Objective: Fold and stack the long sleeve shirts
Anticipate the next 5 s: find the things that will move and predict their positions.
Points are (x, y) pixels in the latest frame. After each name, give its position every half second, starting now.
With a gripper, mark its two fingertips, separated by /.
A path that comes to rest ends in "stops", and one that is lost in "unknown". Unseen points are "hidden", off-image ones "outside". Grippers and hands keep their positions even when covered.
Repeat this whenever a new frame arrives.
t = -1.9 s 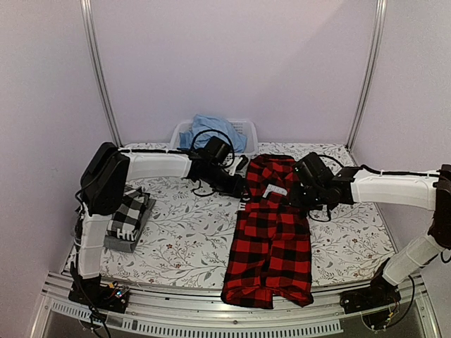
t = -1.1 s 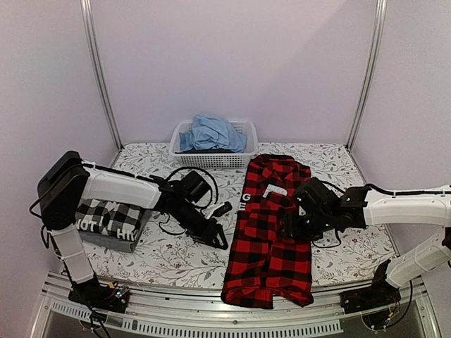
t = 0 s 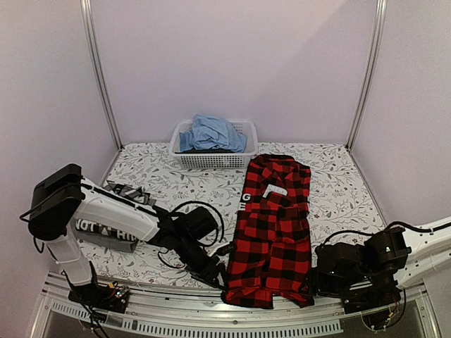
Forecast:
red and black plaid shirt: (272, 234) (272, 234) (273, 230) (274, 221) (275, 202) stops
robot's left gripper: (219, 287)/(228, 290) (223, 287)/(232, 289) (236, 285)/(236, 285) (248, 243)/(248, 243) (249, 203)/(249, 203) (249, 198)/(254, 196) (236, 186)/(248, 182) (214, 204)/(218, 203) (246, 219)/(249, 219) (266, 196)/(269, 196) (267, 191)/(270, 190)
robot's right gripper: (299, 291)/(317, 293) (301, 294)/(316, 297) (297, 291)/(299, 292) (302, 240)/(302, 240) (305, 198)/(305, 198) (297, 192)/(307, 197) (292, 174)/(311, 182) (301, 204)/(306, 205) (295, 204)/(301, 205) (279, 185)/(291, 188) (279, 173)/(295, 177)

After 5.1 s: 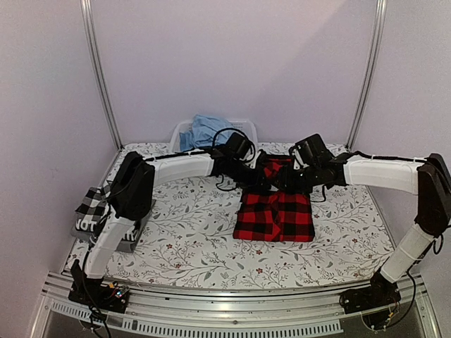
robot's left gripper: (265, 188)/(269, 187) (241, 188)/(245, 187) (241, 190)/(246, 189) (240, 193)/(245, 192) (239, 199)/(243, 199) (239, 195)/(243, 194) (239, 193)/(243, 192) (240, 195)/(244, 195) (247, 204)/(251, 204) (283, 213)/(287, 214) (286, 231)/(290, 231)
robot's right gripper: (273, 183)/(287, 186) (266, 188)/(275, 192) (265, 180)/(272, 182) (272, 184)/(272, 184) (277, 186)/(286, 187) (272, 185)/(291, 188) (274, 207)/(293, 210) (282, 185)/(303, 190) (282, 193)/(301, 198) (289, 183)/(310, 188) (287, 215)/(309, 221)

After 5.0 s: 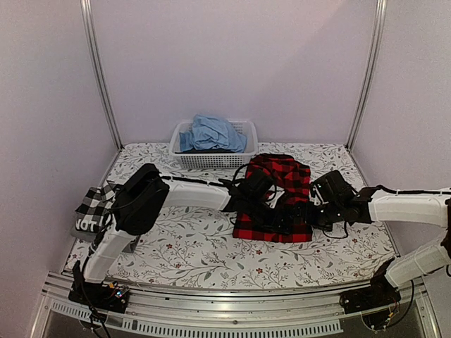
robot's left gripper: (286, 231)/(290, 231) (277, 218)/(281, 219) (239, 221)/(243, 221) (228, 230)/(233, 230) (228, 232)/(233, 232) (229, 232)/(236, 232) (232, 235)/(238, 235) (234, 239)/(238, 239) (236, 240)/(236, 240) (225, 257)/(225, 257) (236, 214)/(236, 214)
robot's right gripper: (287, 218)/(309, 224) (293, 229)/(313, 238) (292, 225)/(303, 230) (299, 234)/(310, 239) (306, 244)/(316, 249) (307, 242)/(317, 247) (307, 242)/(314, 246) (305, 240)/(310, 243) (306, 244)/(306, 244) (297, 265)/(297, 265) (292, 217)/(292, 217)

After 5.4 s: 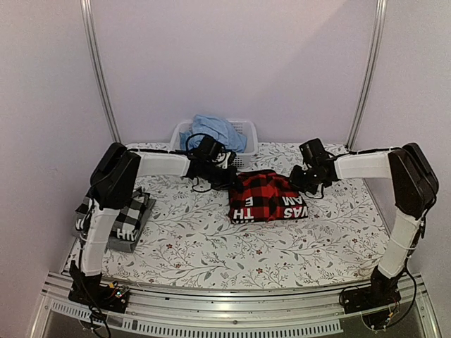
red and black plaid shirt: (266, 198) (257, 221) (245, 234) (250, 223) (252, 218) (254, 214) stops
robot's left gripper: (242, 186)/(242, 186) (230, 218)/(230, 218) (220, 208)/(220, 208) (217, 196)/(217, 196) (215, 195)/(215, 195) (213, 193)/(213, 193) (202, 189)/(212, 185) (199, 182)/(209, 178) (219, 194)/(228, 192) (219, 195)/(229, 193) (217, 199)/(227, 196)
robot's right gripper: (291, 186)/(291, 186) (278, 221)/(278, 221) (276, 210)/(276, 210) (280, 199)/(280, 199) (276, 190)/(276, 190) (279, 184)/(279, 185) (264, 172)/(279, 175) (247, 184)/(262, 185) (251, 183)/(270, 183) (244, 180)/(265, 178) (240, 195)/(260, 193)

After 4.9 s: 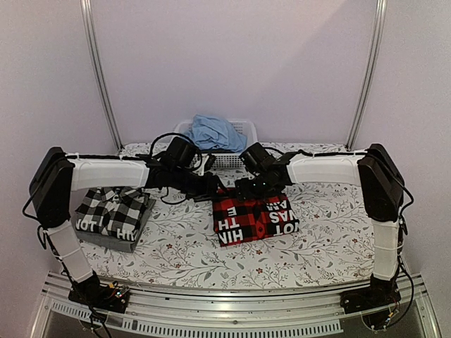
red and black plaid shirt: (254, 215) (254, 211) (254, 211) (254, 211) (254, 211) (254, 211) (254, 211) (254, 211) (242, 213) (233, 214) (231, 214)
robot's left gripper: (218, 197)/(228, 194) (216, 204)/(226, 201) (218, 204)/(227, 202) (213, 208)/(222, 205) (211, 217)/(221, 214) (215, 218)/(225, 216) (217, 218)/(223, 216) (223, 218)/(223, 218) (204, 218)/(204, 218) (189, 218)/(199, 214) (201, 221)/(201, 221)
robot's right gripper: (239, 195)/(259, 192) (245, 188)/(266, 187) (251, 207)/(275, 205) (253, 212)/(278, 210) (270, 220)/(294, 219) (280, 226)/(301, 228) (284, 198)/(301, 202) (281, 204)/(293, 206) (271, 211)/(281, 214) (265, 214)/(273, 216) (266, 214)/(273, 216)

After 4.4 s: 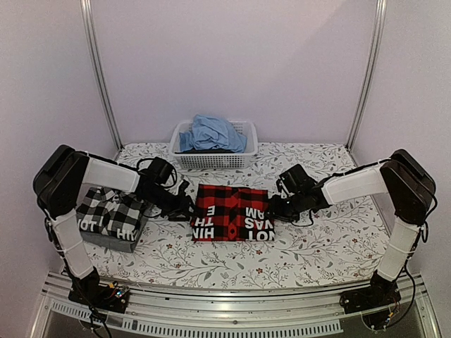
red and black plaid shirt: (233, 214) (233, 214) (223, 216) (207, 208) (193, 199) (187, 192) (205, 206) (218, 216) (221, 217) stops
robot's left gripper: (190, 219)/(199, 215) (199, 221)/(202, 219) (188, 216)/(189, 216) (173, 199)/(173, 199) (179, 175)/(179, 175) (207, 175)/(207, 175) (224, 181)/(224, 181) (262, 208)/(275, 208) (193, 195)/(206, 192) (180, 215)/(194, 210) (197, 217)/(200, 216)
robot's right gripper: (265, 214)/(273, 216) (266, 214)/(273, 216) (256, 213)/(264, 215) (228, 206)/(233, 207) (210, 209)/(213, 210) (183, 209)/(188, 211) (215, 215)/(224, 219) (272, 210)/(289, 218) (251, 206)/(270, 209) (245, 209)/(264, 211) (243, 211)/(250, 212)

